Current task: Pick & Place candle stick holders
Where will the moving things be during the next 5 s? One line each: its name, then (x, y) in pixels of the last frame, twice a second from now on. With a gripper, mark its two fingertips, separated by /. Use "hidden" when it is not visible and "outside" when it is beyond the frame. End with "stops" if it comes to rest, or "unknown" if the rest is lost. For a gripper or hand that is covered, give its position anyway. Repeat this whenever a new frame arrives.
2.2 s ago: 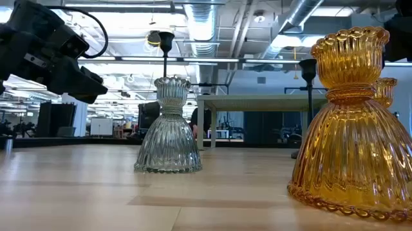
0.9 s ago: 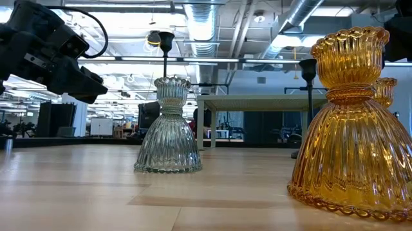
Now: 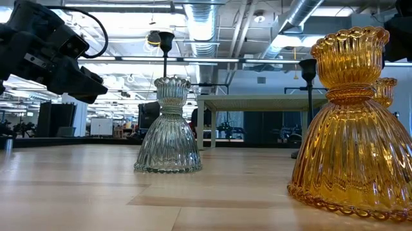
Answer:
robot's left gripper: (104, 93)/(104, 93) (104, 93)/(104, 93) (104, 93)/(104, 93) (104, 93)/(104, 93) (104, 93)/(104, 93) (105, 92)/(104, 92) (106, 90)/(105, 90) (109, 83)/(109, 82) (118, 71)/(118, 71) stops
robot's right gripper: (387, 27)/(387, 27) (387, 27)/(387, 27) (387, 27)/(387, 27) (387, 27)/(387, 27) (386, 26)/(386, 26) (384, 27)/(384, 27) (380, 29)/(380, 29) (380, 28)/(380, 28) (358, 29)/(358, 29) (358, 29)/(358, 29) (353, 17)/(353, 17)

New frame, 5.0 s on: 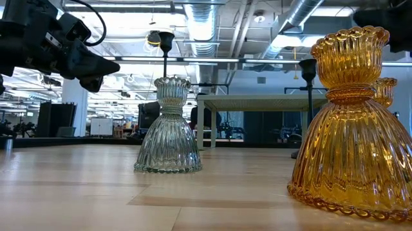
black metal candlestick holder: (165, 94) (165, 94) (165, 94) (165, 94) (165, 94) (165, 94) (165, 94) (165, 94) (165, 94) (172, 67) (182, 37)
robot's left gripper: (120, 72)/(120, 71) (125, 89)/(125, 89) (128, 100)/(126, 99) (136, 100)/(131, 97) (146, 109)/(142, 106) (163, 118)/(161, 118) (171, 119)/(171, 118) (171, 119)/(171, 118) (171, 118)/(171, 118) (172, 101)/(172, 101) (190, 48)/(190, 47)
robot's right gripper: (353, 17)/(353, 17) (342, 23)/(342, 23) (342, 24)/(342, 24) (342, 23)/(342, 23) (342, 23)/(342, 23) (342, 22)/(342, 22) (342, 22)/(342, 22) (342, 22)/(342, 22) (342, 22)/(342, 22) (342, 20)/(342, 20) (333, 12)/(333, 12)

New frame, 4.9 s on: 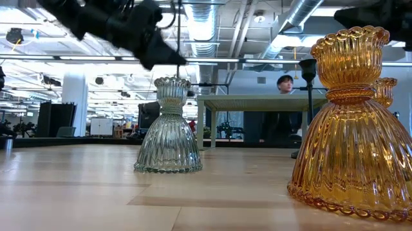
black metal candlestick holder: (178, 41) (196, 23) (200, 25) (200, 25) (200, 25) (204, 24) (207, 22) (206, 23) (211, 25) (233, 28) (264, 37)
robot's left gripper: (186, 59)/(186, 59) (203, 40)/(203, 39) (205, 41)/(206, 41) (205, 41)/(205, 41) (205, 41)/(205, 41) (210, 31)/(210, 31) (214, 34)/(214, 33) (213, 37)/(213, 35) (212, 38)/(213, 34) (193, 40)/(195, 38) (169, 40)/(171, 38)
robot's right gripper: (335, 14)/(335, 14) (305, 5)/(305, 5) outside (207, 1)/(211, 7) outside/(201, 3) outside outside outside (198, 2)/(198, 2) (223, 4)/(223, 4) (261, 21)/(261, 21)

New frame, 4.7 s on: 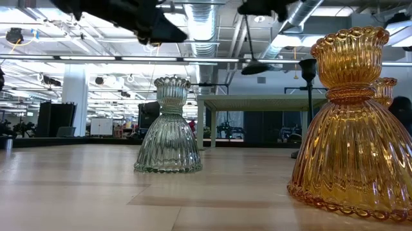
black metal candlestick holder: (248, 30) (274, 42) (278, 51) (282, 59) (286, 66) stops
robot's left gripper: (182, 40)/(184, 38) (166, 43)/(167, 40) (165, 46)/(167, 43) (165, 46)/(167, 43) (165, 46)/(167, 43) (165, 46)/(167, 43) (165, 46)/(167, 43) (165, 49)/(166, 46) (135, 51)/(134, 49) (86, 44)/(86, 44) (77, 79)/(77, 79)
robot's right gripper: (240, 11)/(240, 11) (269, 30)/(269, 30) (280, 51)/(280, 51) (281, 61)/(281, 61) (279, 66)/(283, 67) (282, 55)/(290, 58) (295, 40)/(302, 46) (313, 16)/(310, 26) (312, 32)/(309, 41) (290, 49)/(288, 56) (288, 49)/(286, 56)

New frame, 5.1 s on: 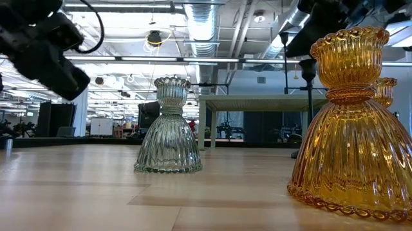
robot's left gripper: (69, 86)/(69, 86) (8, 92)/(8, 92) outside outside outside outside outside outside outside outside outside
robot's right gripper: (287, 48)/(285, 55) (286, 47)/(284, 54) (285, 46)/(283, 52) (280, 38)/(278, 45) (276, 31)/(275, 39) stops

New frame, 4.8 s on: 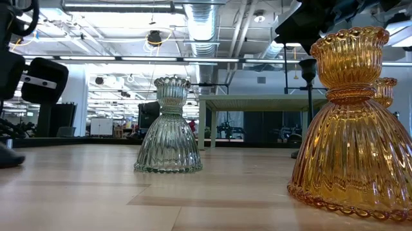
black metal candlestick holder: (3, 82) (63, 58) (124, 35) (178, 27) (204, 26) (234, 47) (241, 59) (247, 65) (252, 59) (249, 35) (239, 27)
robot's left gripper: outside (16, 74)/(13, 74) (133, 51)/(132, 51) (187, 36)/(187, 36) (210, 34)/(210, 34) (239, 54)/(240, 54) (250, 65)/(250, 65) (253, 75)/(253, 74) (261, 68)/(261, 68) (249, 37)/(249, 37) (240, 28)/(240, 28)
robot's right gripper: (275, 33)/(274, 41) (275, 33)/(274, 41) (276, 34)/(274, 41) (289, 36)/(287, 43) (313, 4)/(307, 16) outside/(314, 10) outside/(321, 4) outside/(321, 10) (317, 7)/(311, 18) (300, 10)/(298, 18) (280, 15)/(282, 20)

